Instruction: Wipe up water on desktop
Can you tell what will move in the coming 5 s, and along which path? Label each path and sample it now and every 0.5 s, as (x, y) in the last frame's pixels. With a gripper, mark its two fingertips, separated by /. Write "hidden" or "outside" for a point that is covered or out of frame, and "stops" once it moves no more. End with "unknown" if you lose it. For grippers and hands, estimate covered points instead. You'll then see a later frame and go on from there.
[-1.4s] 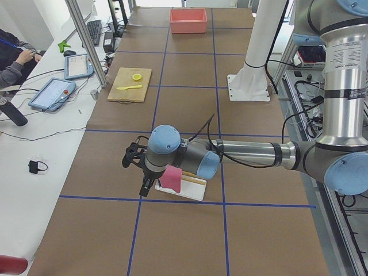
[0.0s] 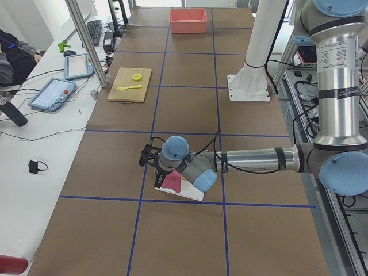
pink cloth: (170, 179) (170, 179) (170, 179) (164, 172) (156, 163) (148, 151) (144, 128) (148, 106) (154, 86) (160, 69) (165, 59)
robot's left gripper: (157, 183)/(164, 165) (162, 178)/(166, 167) (164, 174)/(165, 171) (166, 172)/(166, 171) (158, 165)/(158, 164) (142, 142)/(142, 142) (139, 120)/(138, 119) (143, 99)/(143, 98) (151, 78)/(151, 78) (159, 62)/(158, 62) (164, 52)/(164, 51)
robot's right gripper: (183, 0)/outside (183, 0)/outside (183, 0)/outside (183, 0)/outside (183, 0)/outside (181, 1)/outside (178, 6)/(173, 2) (175, 15)/(169, 12) (173, 30)/(166, 27) (176, 46)/(168, 41) (181, 54)/(173, 48)

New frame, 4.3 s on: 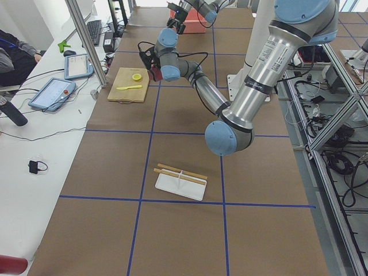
pink cloth: (158, 73) (163, 63) (169, 56) (175, 54) (175, 54) (176, 57) (177, 61) (176, 61) (173, 54) (169, 47) (167, 45)
robot's left gripper: (155, 67)/(155, 67) (163, 55)/(162, 55) (168, 48)/(168, 48) (174, 46)/(174, 46) (175, 47)/(174, 46) (174, 48)/(174, 47) (175, 48)/(174, 48) (174, 56)/(171, 49) (162, 73)/(159, 57) (144, 101)/(148, 87) (124, 131)/(135, 119)
robot's right gripper: (174, 40)/(167, 36) (179, 52)/(172, 46) (182, 56)/(174, 49) (181, 56)/(173, 49) (179, 56)/(174, 51) (177, 55)/(175, 53) (176, 54)/(175, 54) (175, 53)/(175, 53) (172, 50)/(171, 50) (166, 43)/(166, 43) (162, 36)/(161, 35)

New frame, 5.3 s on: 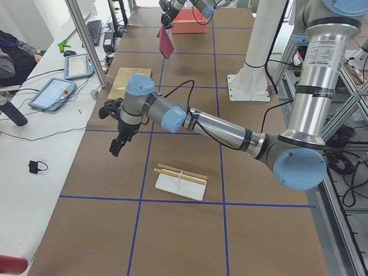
pink cloth: (166, 43) (168, 39) (171, 40) (172, 48) (173, 57) (173, 64) (172, 70) (171, 75) (173, 66) (174, 57) (175, 61)
robot's left gripper: (115, 155)/(128, 142) (114, 203)/(128, 185) (128, 218)/(138, 197) (135, 219)/(144, 197) stops
robot's right gripper: (160, 33)/(160, 32) (163, 25)/(163, 25) (171, 30)/(170, 29) (176, 38)/(176, 38) (174, 55)/(174, 55) (176, 73)/(176, 73) (172, 79)/(172, 79) (175, 65)/(175, 65) (178, 45)/(178, 45) (178, 39)/(178, 39) (180, 60)/(180, 60)

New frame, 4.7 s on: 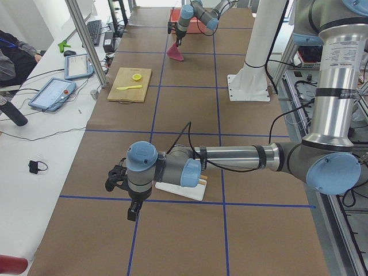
pink cloth: (175, 53) (176, 67) (176, 81) (179, 74) (181, 60) (181, 47) (179, 30) (177, 13) (183, 13) (189, 14) (195, 15)
robot's right gripper: (177, 47)/(177, 47) (182, 70)/(182, 70) (179, 83)/(179, 82) (183, 68)/(183, 68) (184, 50)/(184, 50) (181, 37)/(181, 36) (176, 20)/(176, 20) outside outside (195, 1)/(194, 1) (198, 3)/(197, 2)

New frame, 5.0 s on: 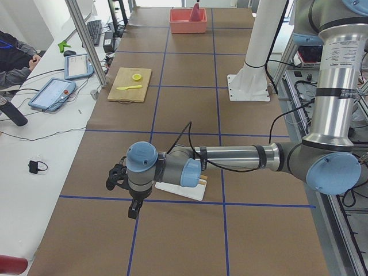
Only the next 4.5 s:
robot's left gripper: (136, 214)/(144, 193) (136, 215)/(144, 193) (146, 215)/(151, 192) (159, 214)/(161, 192) stops
robot's right gripper: (198, 3)/(197, 2) (199, 4)/outside (196, 4)/outside (195, 3)/outside (192, 5)/outside (190, 6)/(189, 0) stops

